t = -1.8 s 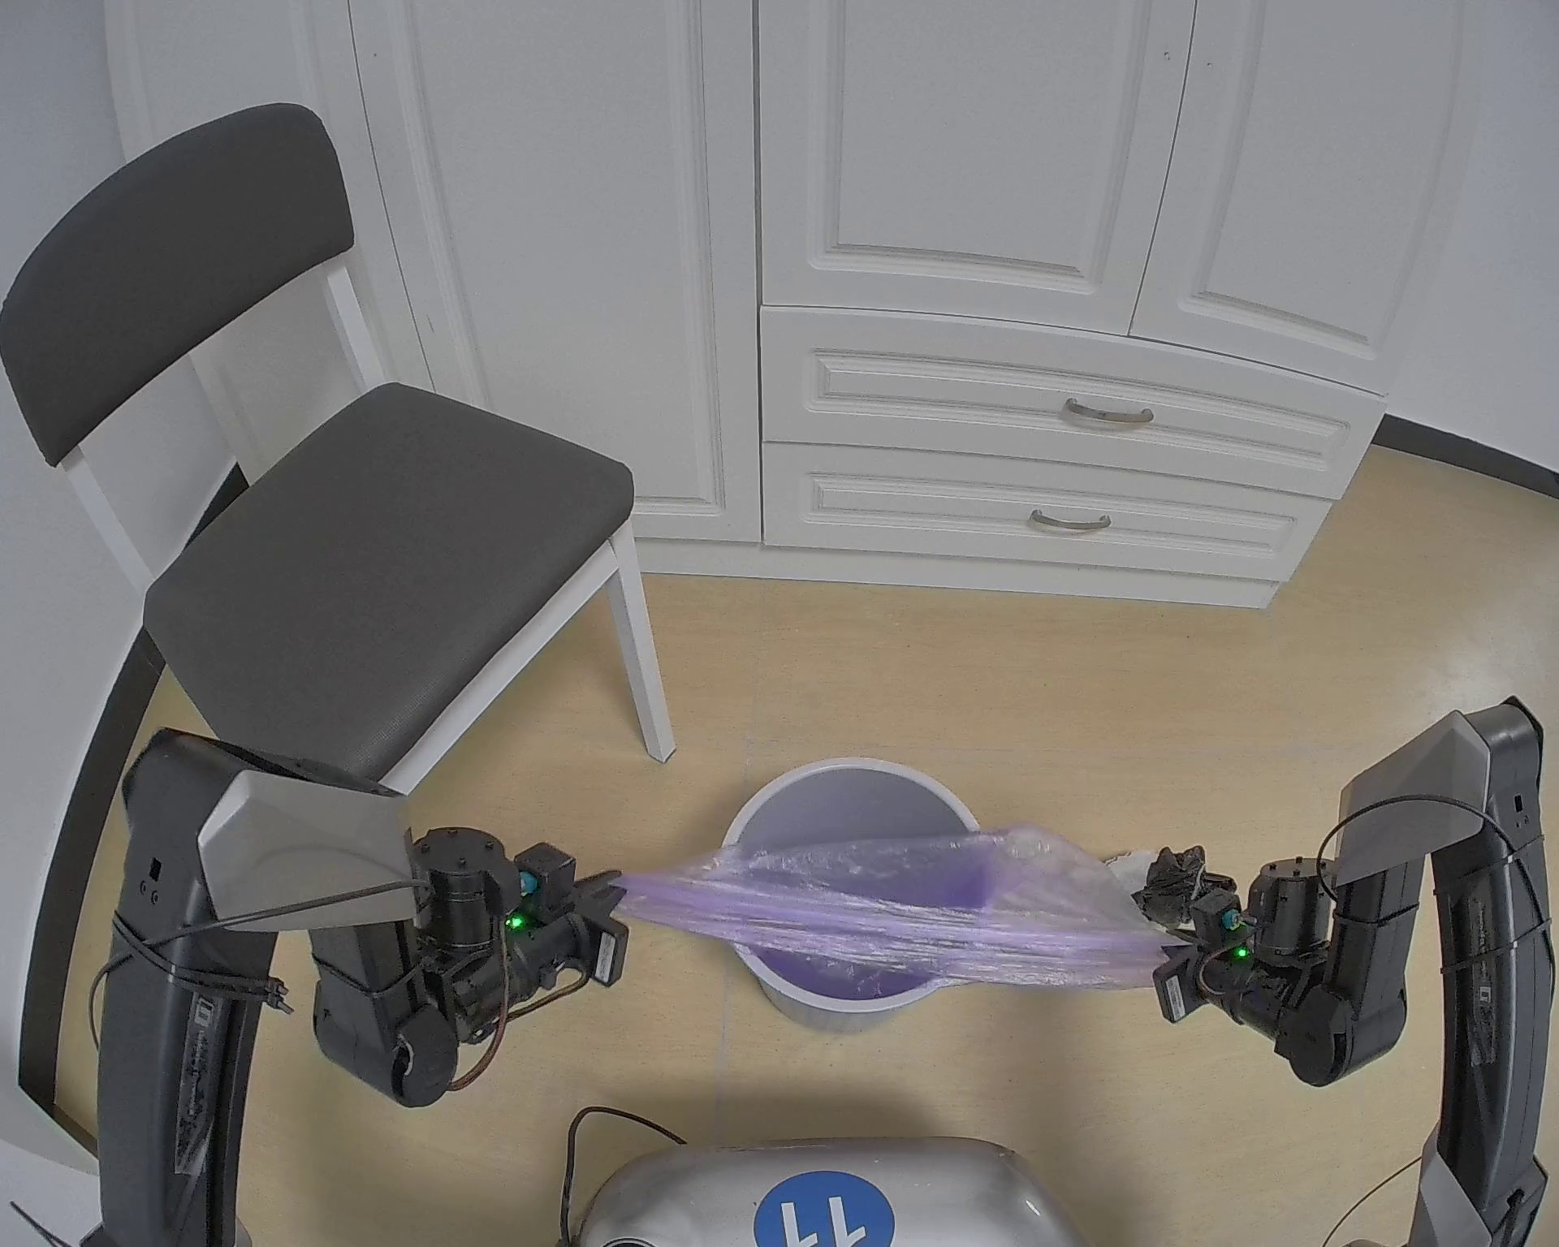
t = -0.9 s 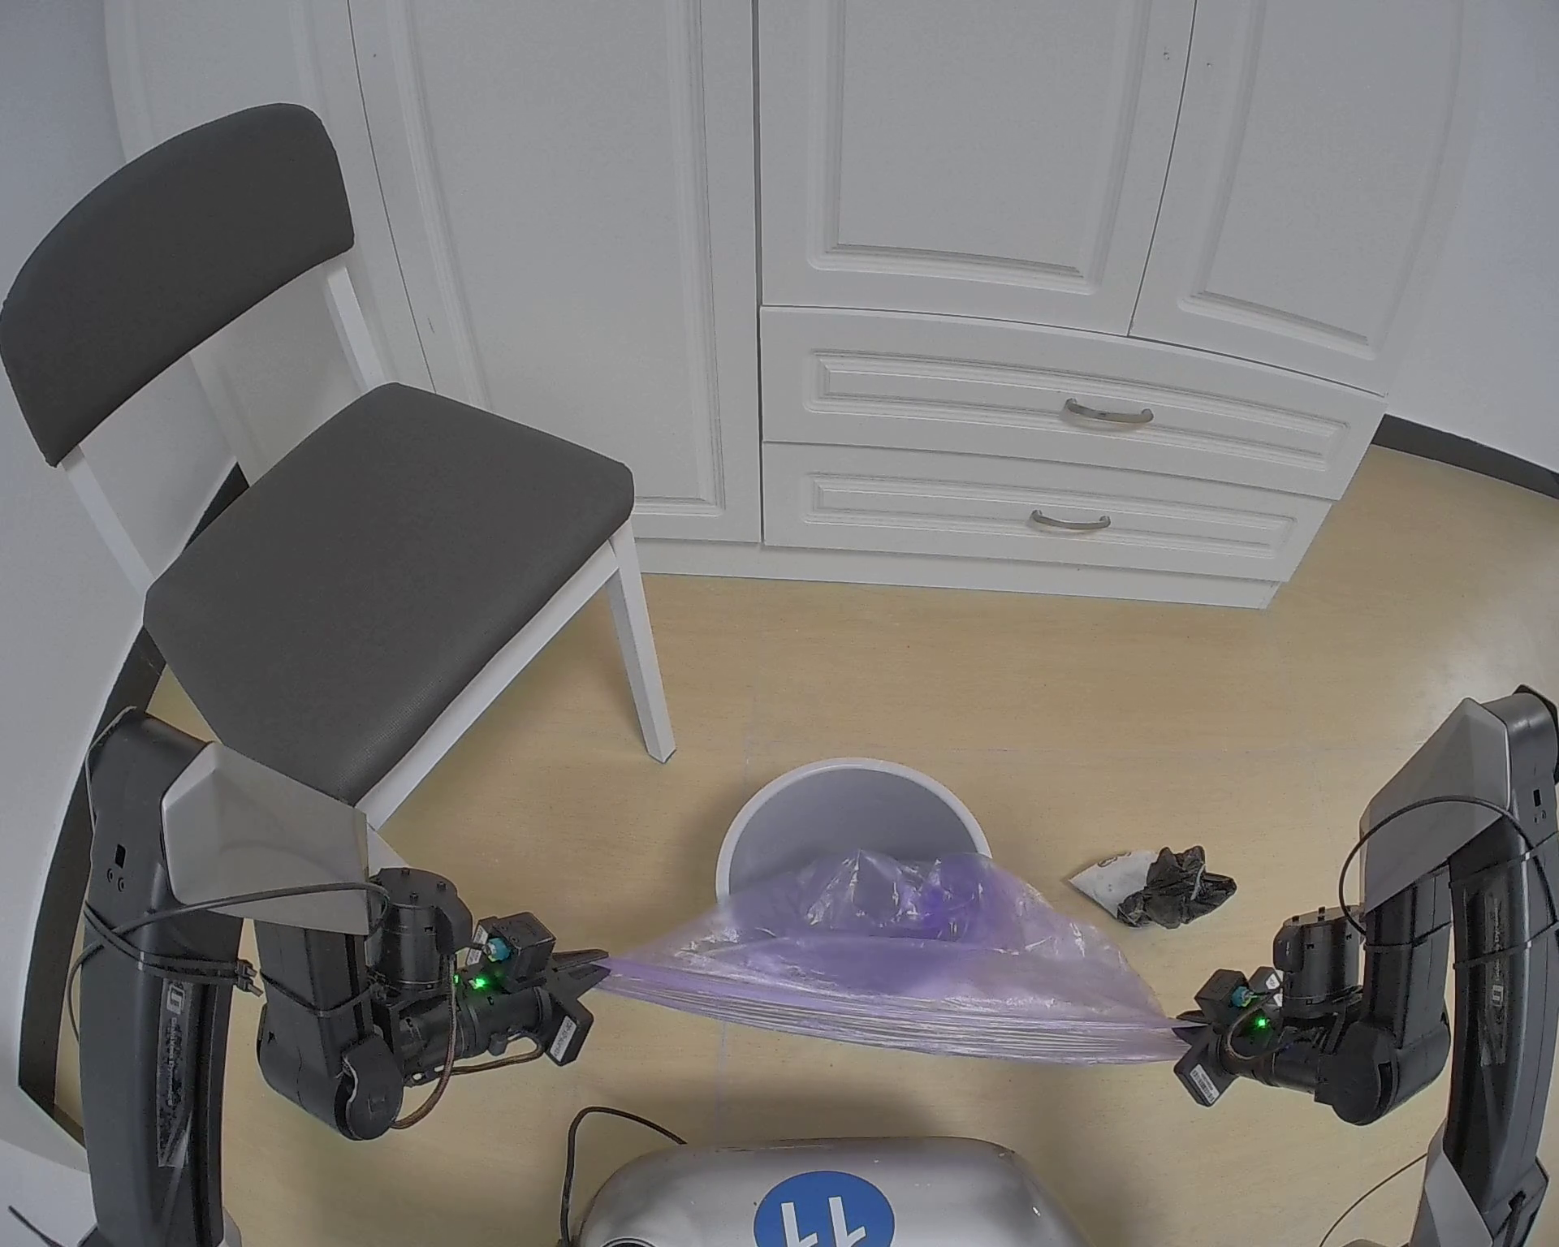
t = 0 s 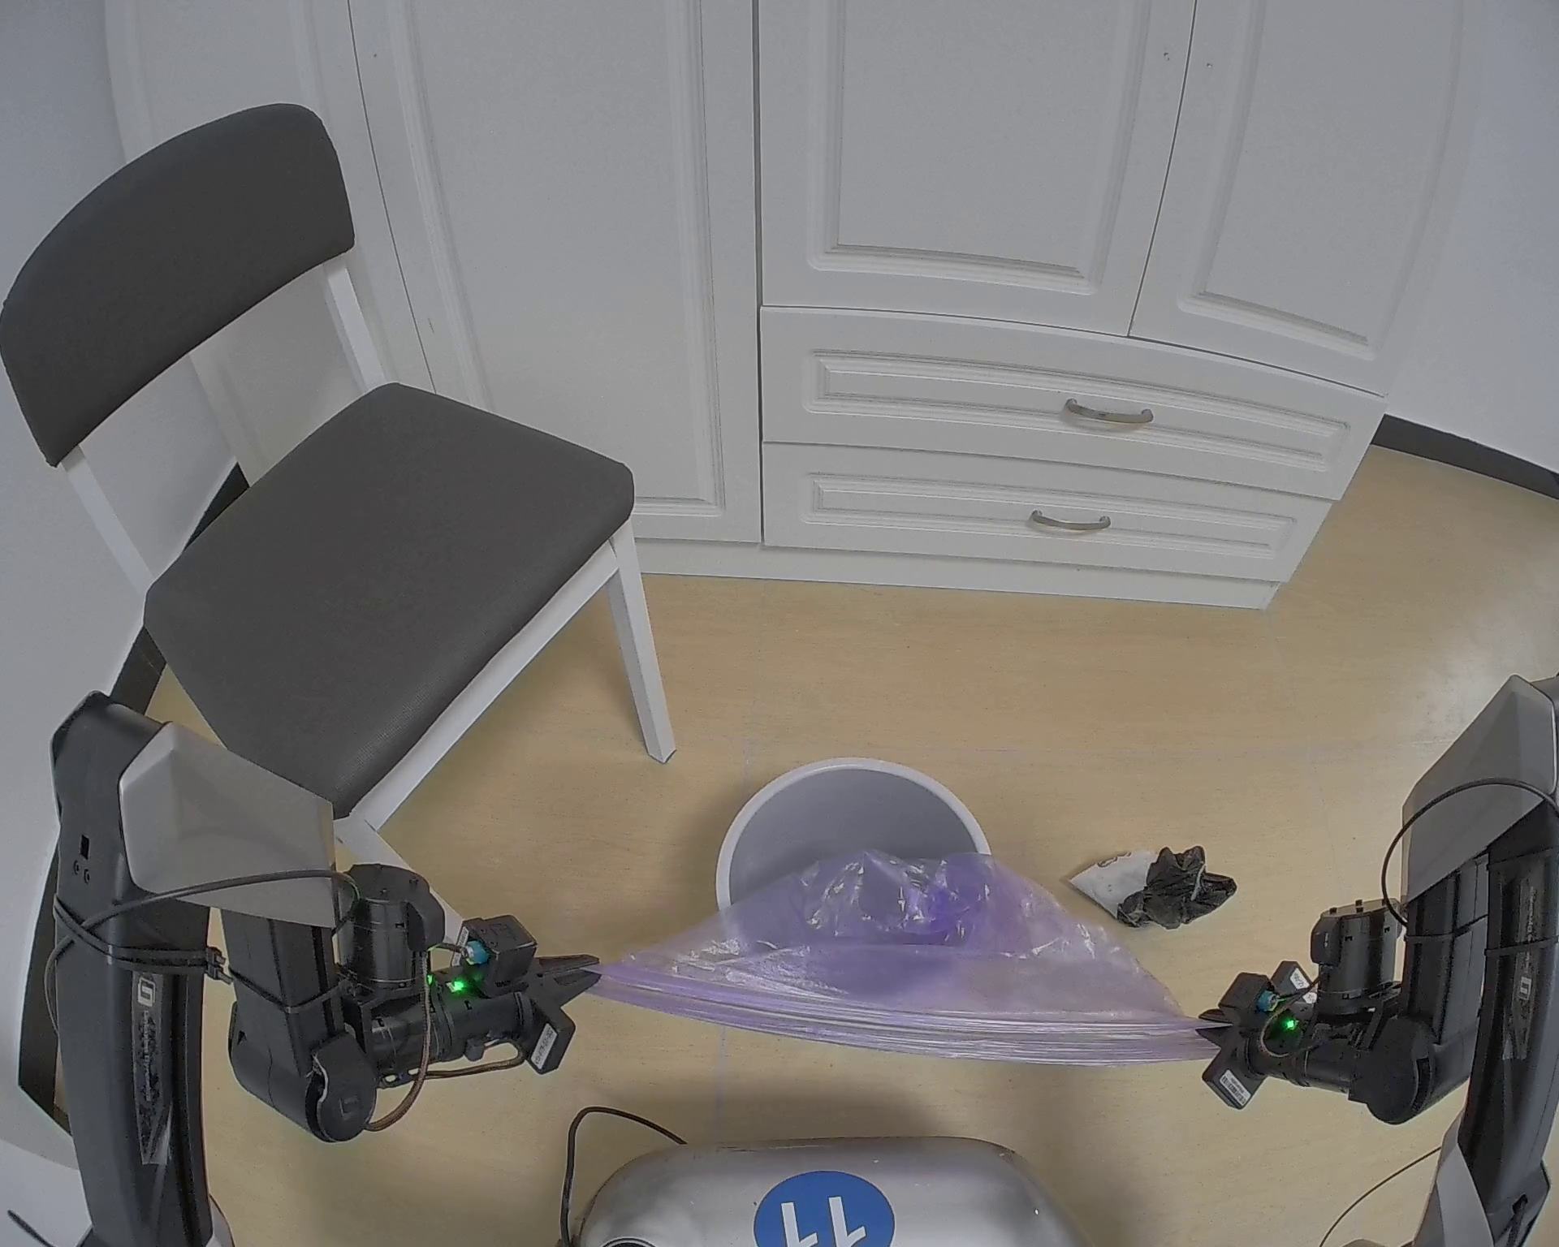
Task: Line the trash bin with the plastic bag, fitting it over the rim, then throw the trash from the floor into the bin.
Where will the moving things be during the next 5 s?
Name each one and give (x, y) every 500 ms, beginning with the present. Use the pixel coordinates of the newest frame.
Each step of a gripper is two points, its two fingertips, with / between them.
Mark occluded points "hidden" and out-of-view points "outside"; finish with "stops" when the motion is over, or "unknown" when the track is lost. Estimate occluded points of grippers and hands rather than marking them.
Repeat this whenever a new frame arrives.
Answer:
purple plastic bag: (906, 964) (899, 952) (870, 916) (872, 927) (882, 956) (877, 959) (871, 918) (877, 897) (879, 888) (878, 891) (881, 903)
light gray trash bin: (853, 891) (853, 891) (853, 891) (853, 891) (853, 891) (854, 890) (857, 866) (857, 842) stops
robot's left gripper: (574, 958)/(579, 963) (588, 953)/(593, 957) (557, 897)/(562, 900) (566, 911)/(571, 915) (564, 952)/(569, 957) (562, 963)/(567, 968) (562, 929)/(566, 933) (568, 887)/(572, 891) (572, 889)/(577, 893) (579, 864)/(583, 867) (594, 849)/(599, 852)
robot's right gripper: (1218, 1028)/(1221, 1024) (1192, 1017)/(1196, 1013) (1157, 954)/(1161, 950) (1159, 966)/(1164, 962) (1191, 1009)/(1195, 1005) (1178, 1019)/(1181, 1014) (1155, 966)/(1158, 961) (1171, 947)/(1174, 943) (1166, 946)/(1169, 942) (1157, 940)/(1166, 930) (1120, 987)/(1190, 903)

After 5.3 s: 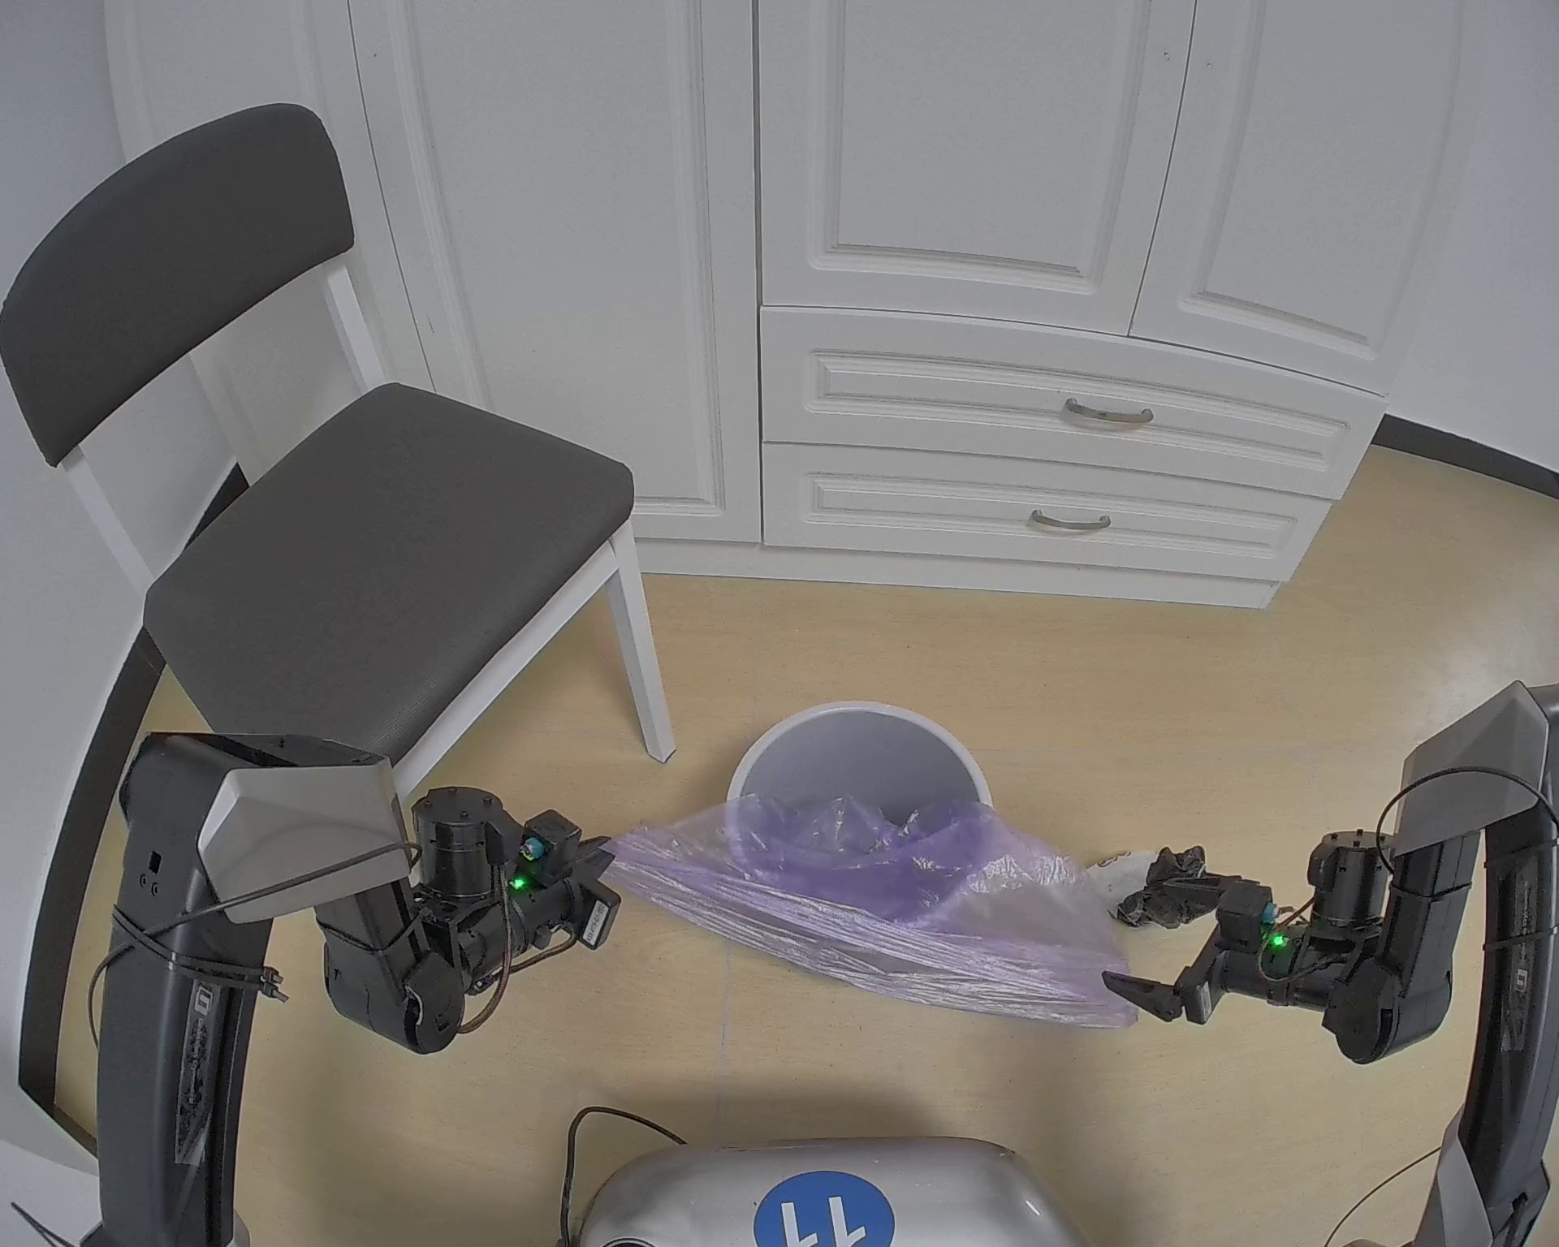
purple plastic bag: (887, 906) (877, 904) (868, 900) (859, 894) (857, 894) (855, 896) (857, 896) (857, 896) (856, 896) (854, 895) (856, 882)
robot's left gripper: (605, 842)/(610, 845) (622, 808)/(627, 810) (632, 779)/(637, 781) (636, 762)/(642, 764) (637, 763)/(643, 765) (638, 761)/(644, 763) (639, 765)/(645, 767) (639, 767)/(645, 768) (622, 761)/(663, 773) (591, 746)/(695, 775) (590, 747)/(693, 776)
robot's right gripper: (1111, 981)/(1169, 896) (1123, 936)/(1170, 875) (999, 927)/(1085, 870) (827, 916)/(936, 838) (821, 936)/(922, 860) (782, 915)/(901, 858) (758, 936)/(870, 893) (779, 897)/(888, 867) (769, 904)/(877, 874) (754, 914)/(863, 883) (806, 886)/(814, 884)

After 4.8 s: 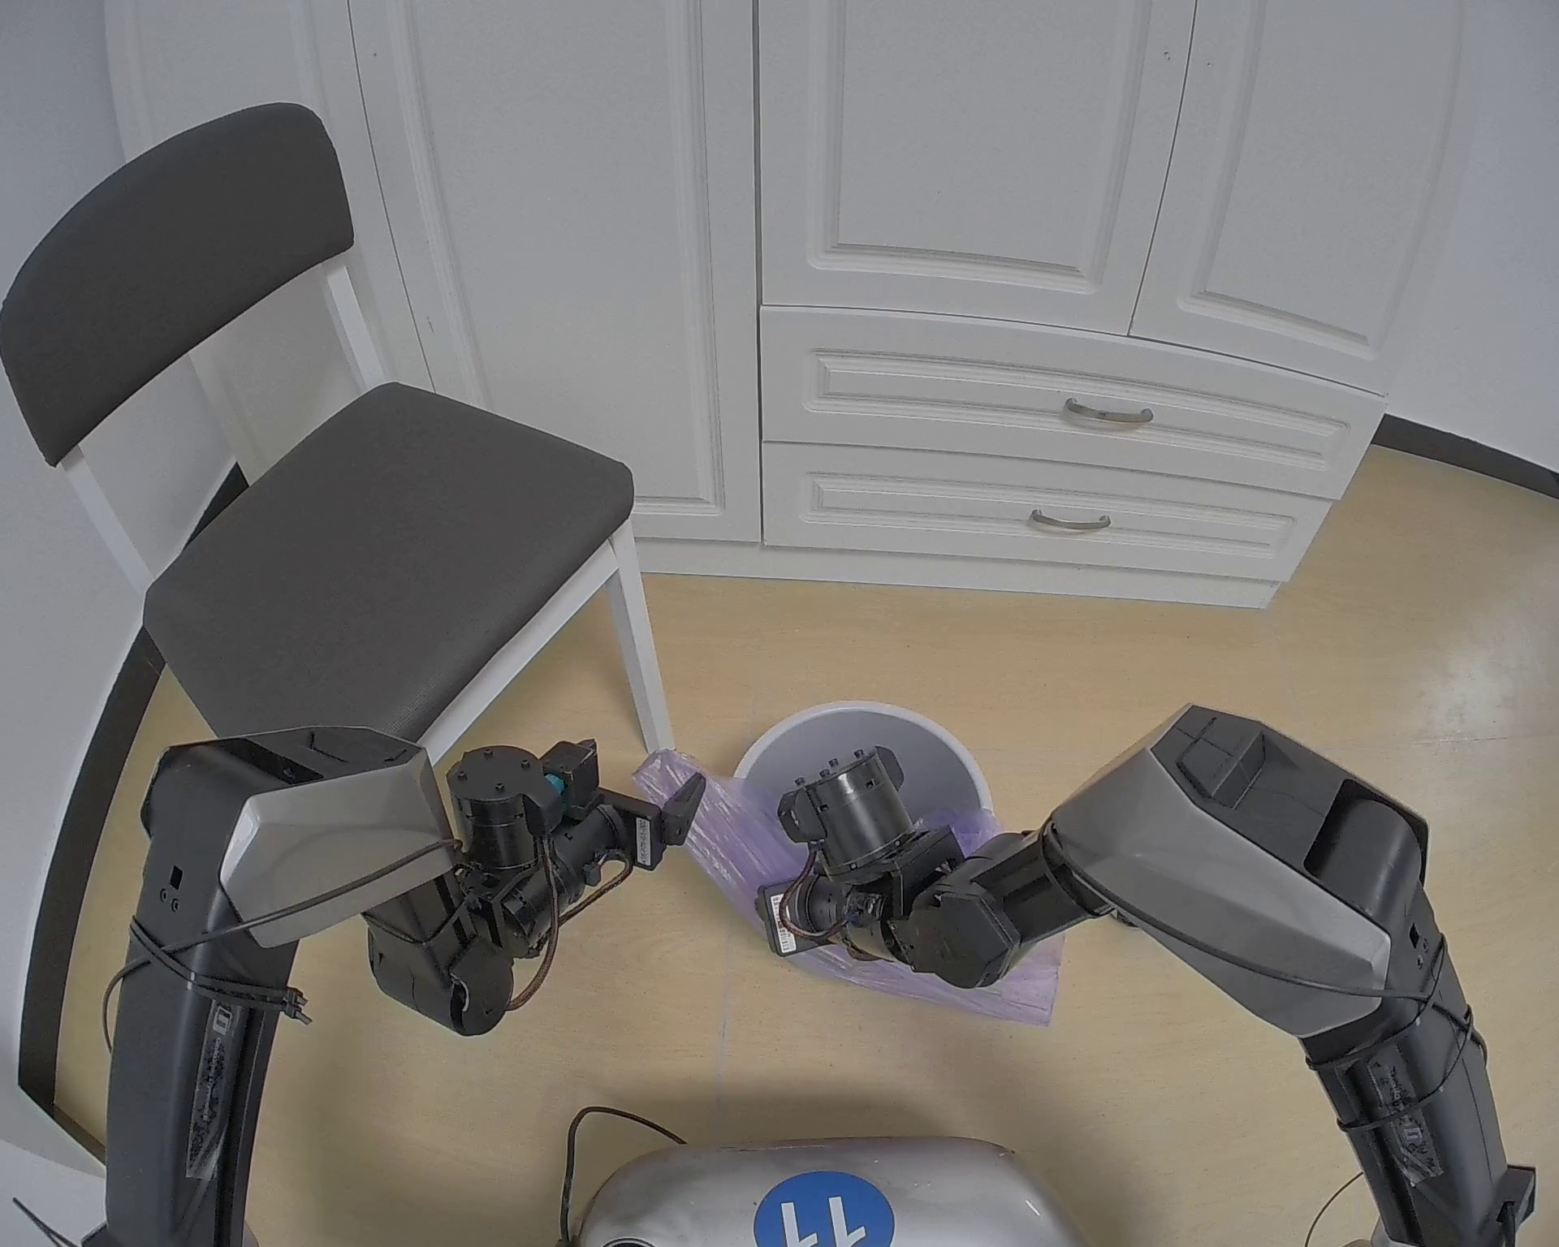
purple plastic bag: (853, 894) (861, 865) (865, 840) (853, 826) (840, 811) (838, 815) (837, 821) (834, 819) (835, 812) stops
robot's left gripper: (591, 745)/(695, 775) (589, 750)/(693, 779) (589, 754)/(692, 783) (588, 751)/(691, 779) (592, 753)/(696, 783) (592, 750)/(697, 786) (588, 753)/(693, 790) (578, 787)/(684, 831) (567, 773)/(676, 821) (550, 753)/(660, 799) (545, 749)/(655, 794)
robot's right gripper: (765, 902)/(836, 883) (845, 816)/(851, 814) (869, 641)/(875, 639) (872, 627)/(877, 624) (842, 612)/(847, 609) (782, 646)/(877, 588) (811, 707)/(910, 641) (854, 839)/(965, 753) (879, 921)/(971, 819) (927, 856)/(985, 799) (972, 708)/(978, 705)

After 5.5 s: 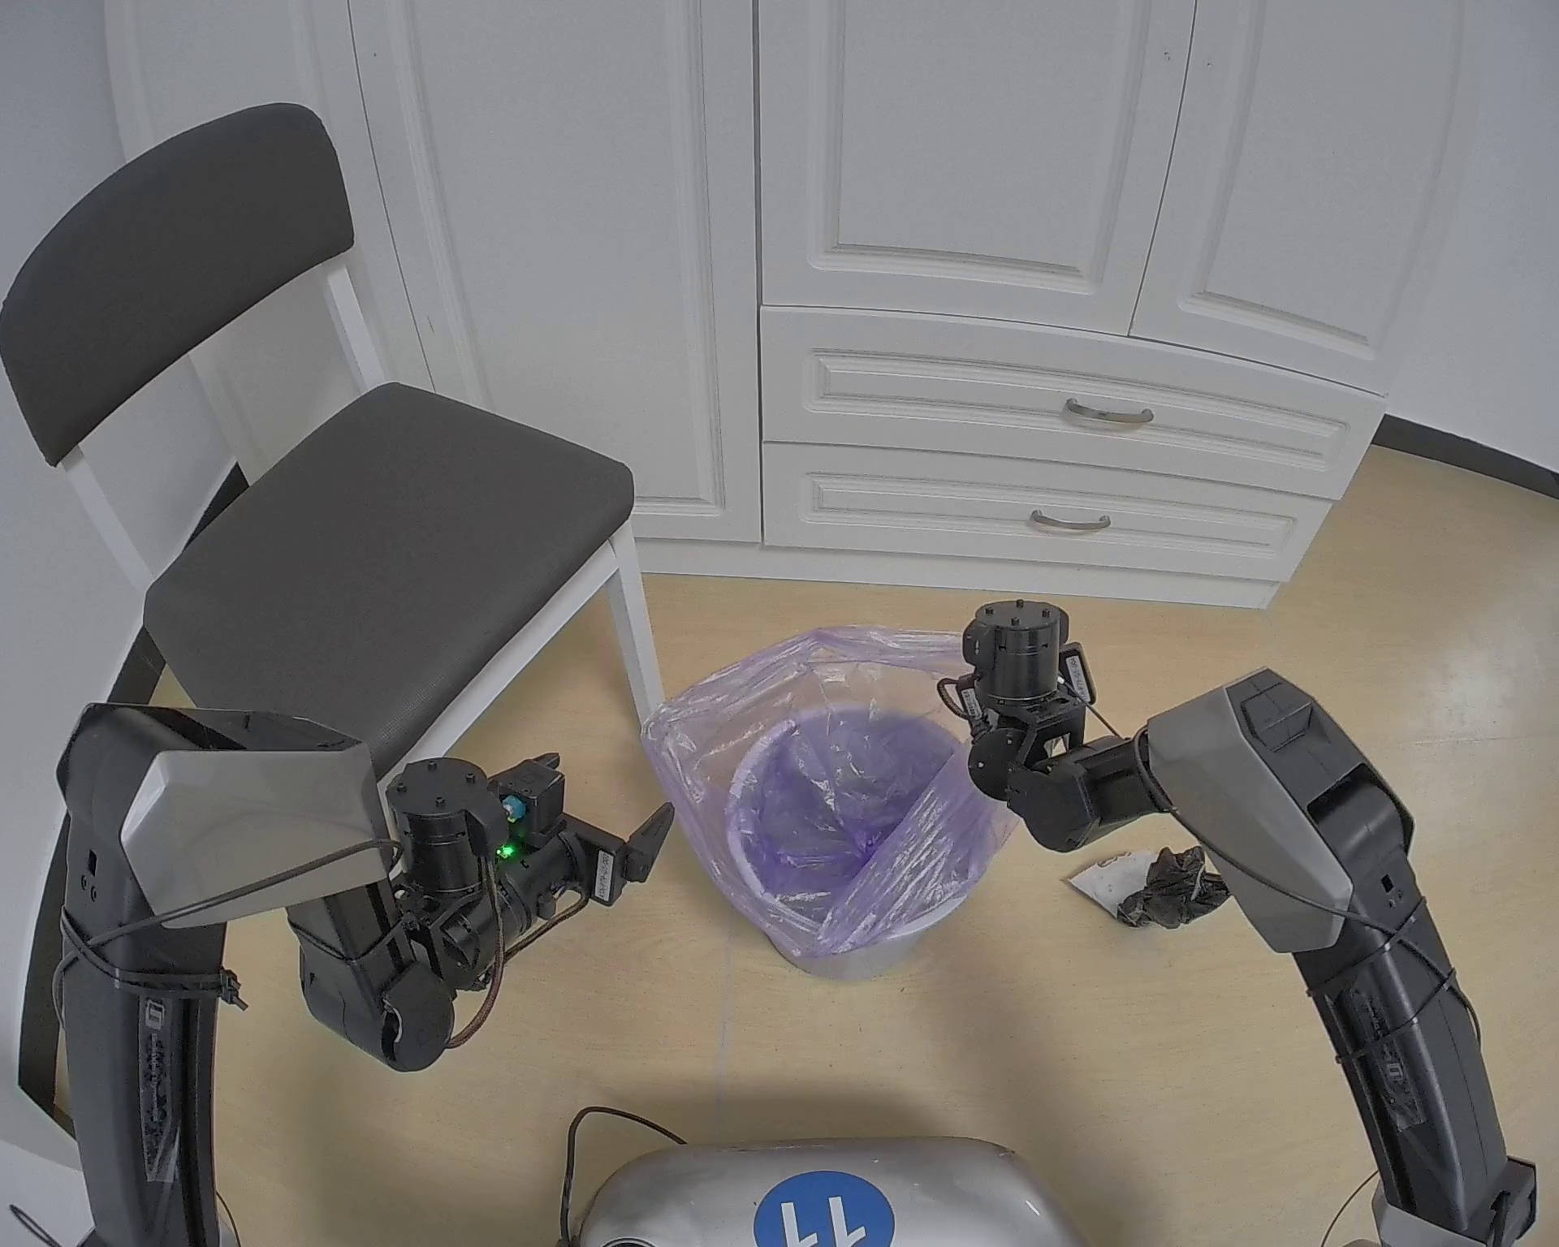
purple plastic bag: (835, 789) (844, 789) (846, 792) (849, 794) (856, 795) (863, 796) (865, 796) (867, 796) (865, 800) (862, 805) (859, 811)
robot's left gripper: (554, 760)/(663, 806) (558, 762)/(667, 809) (562, 763)/(671, 810) (563, 762)/(672, 809) (585, 749)/(694, 796) (630, 664)/(734, 706) (640, 558)/(739, 601) (629, 663)/(725, 711) (613, 680)/(709, 722) (602, 678)/(695, 713) (602, 714)/(692, 749)
robot's right gripper: (1033, 653)/(1038, 652) (1048, 689)/(1053, 688) (1055, 717)/(1060, 715) (1052, 689)/(1057, 688) (1008, 725)/(1108, 688) (1011, 681)/(1119, 680) (1004, 701)/(1110, 713) (1010, 732)/(1111, 743) (1038, 778)/(1133, 777) (1027, 828)/(1121, 819) (1017, 893)/(1111, 884)

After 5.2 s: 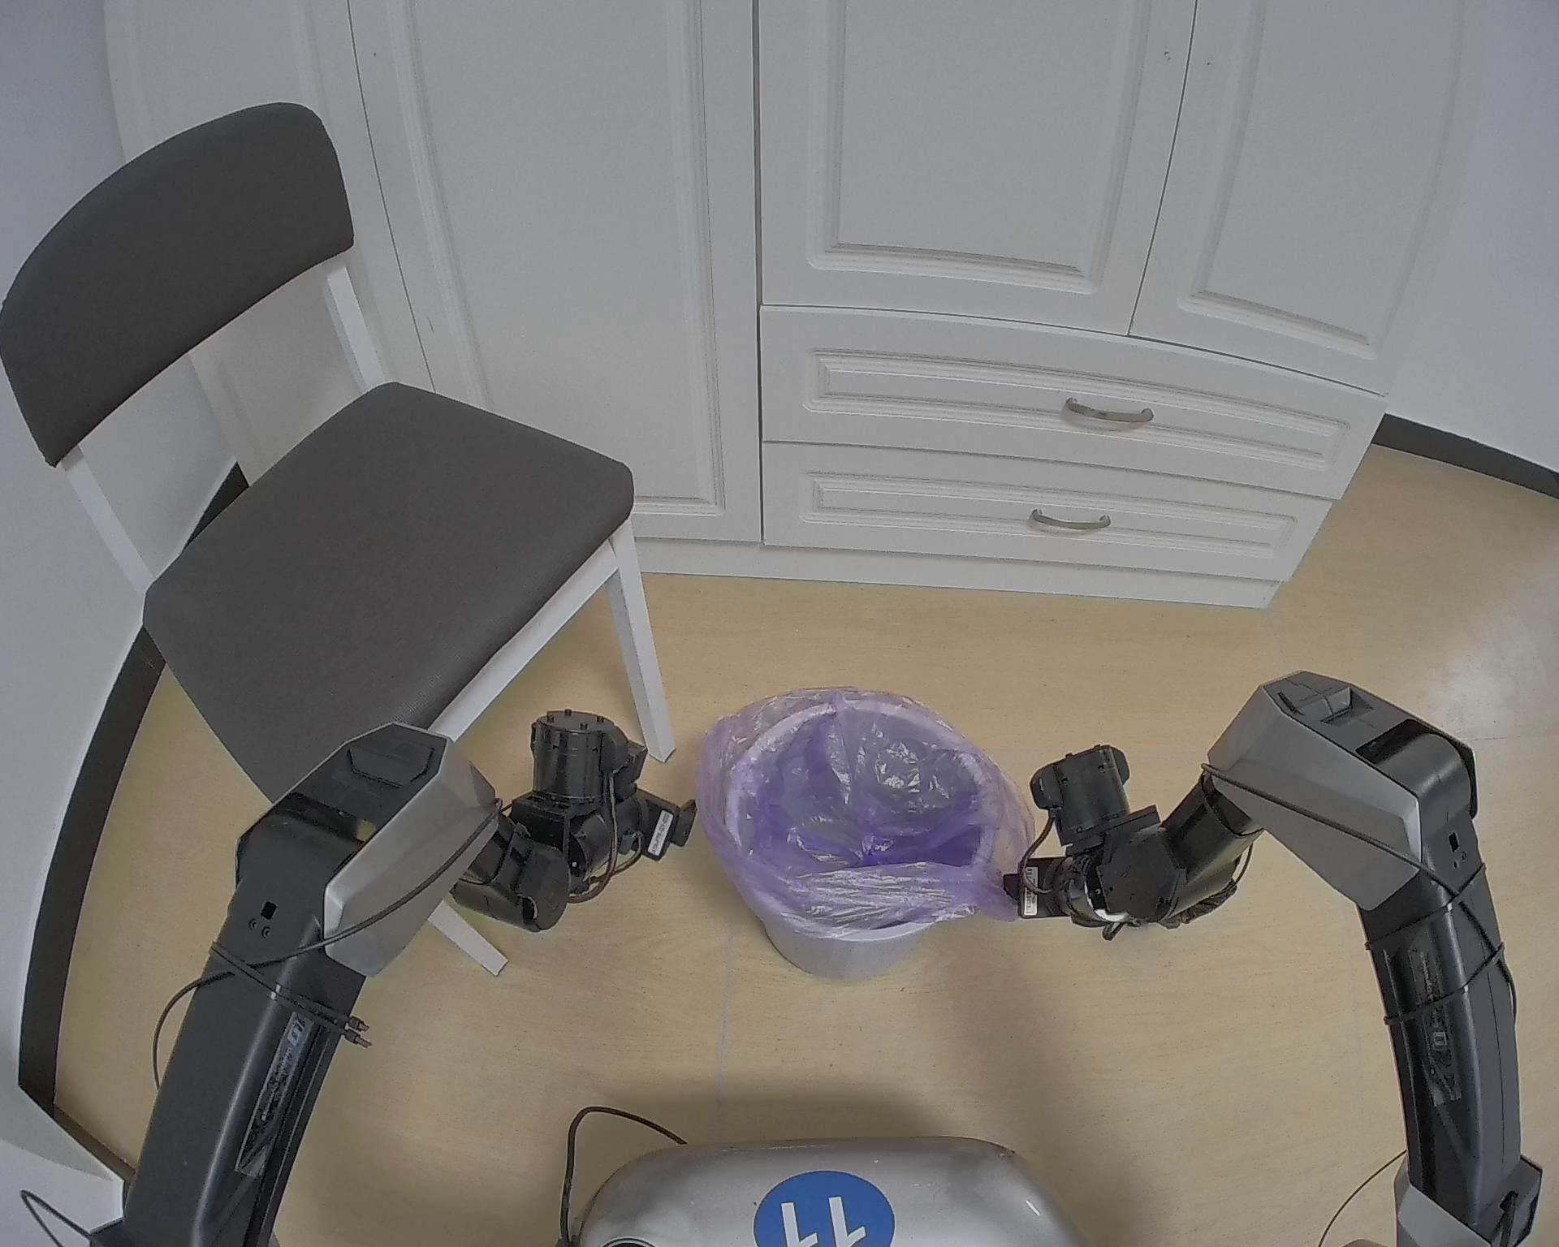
purple plastic bag: (857, 813) (865, 819) (871, 822) (869, 822) (867, 826) (865, 829) (855, 836) (839, 845) (823, 855) stops
light gray trash bin: (857, 838) (857, 838) (857, 838) (857, 838) (857, 838) (857, 838) (849, 839) (835, 841) (821, 843) stops
robot's left gripper: (601, 762)/(688, 800) (574, 775)/(659, 822) (586, 711)/(678, 759) (655, 710)/(754, 765) (662, 711)/(762, 767) (666, 706)/(767, 762) (664, 694)/(767, 751) (662, 683)/(767, 739) (655, 679)/(760, 736) (620, 749)/(722, 810) (626, 777)/(723, 842)
robot's right gripper: (1015, 889)/(1109, 883) (1028, 918)/(1123, 900) (989, 976)/(1087, 929) (888, 1056)/(992, 993) (1040, 868)/(1138, 826) (982, 900)/(1076, 860) (860, 967)/(960, 921) (734, 938)/(842, 923) (746, 986)/(856, 959) (817, 944)/(936, 891) (883, 873)/(1004, 823)

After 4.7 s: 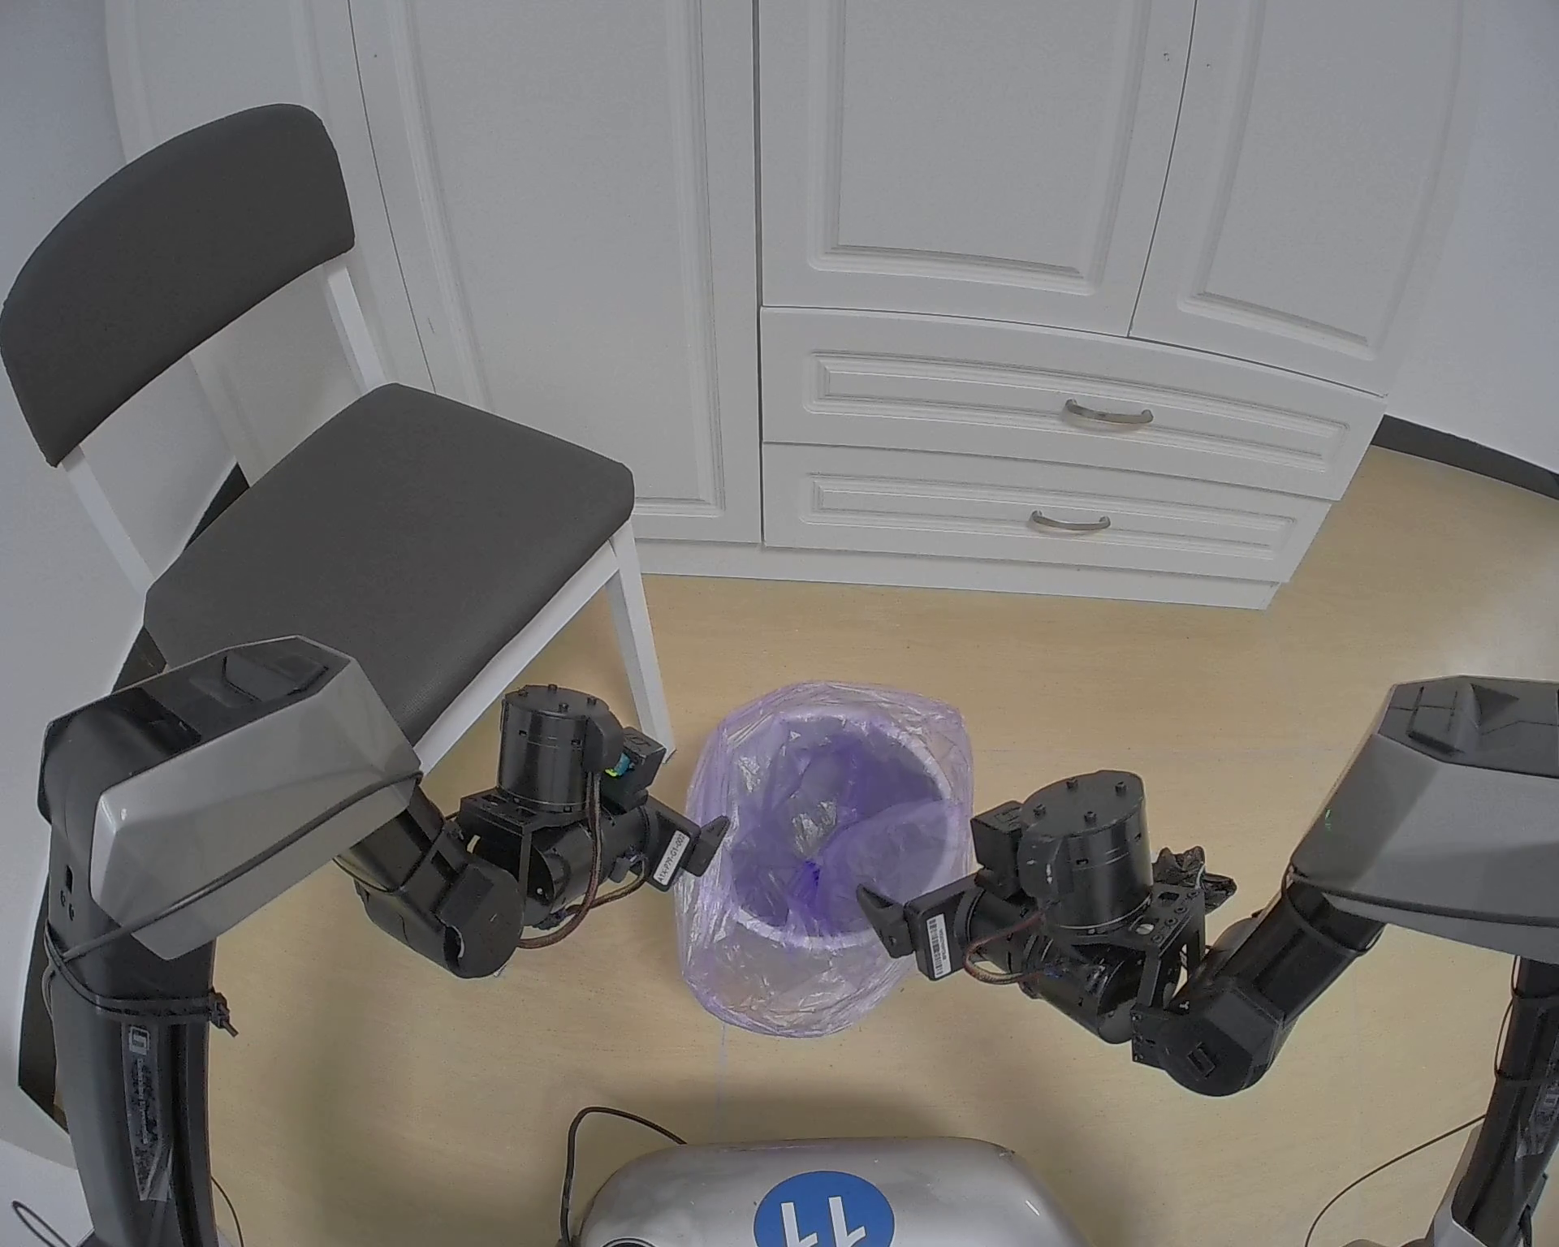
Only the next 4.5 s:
robot's left gripper: (617, 756)/(718, 818) (622, 781)/(717, 846) (661, 803)/(666, 806) (631, 759)/(637, 761) (647, 737)/(653, 738) (649, 739)/(654, 741) (652, 732)/(658, 733) (643, 715)/(649, 715) (645, 769)/(650, 769) (645, 805)/(650, 805)
robot's right gripper: (868, 890)/(989, 838) (881, 875)/(1002, 825) (881, 875)/(1002, 826) (897, 862)/(1015, 818) (943, 803)/(1053, 775) (967, 815)/(1067, 793) (962, 824)/(1057, 808) (964, 817)/(1055, 808) (961, 804)/(1047, 818) (970, 814)/(1054, 832)

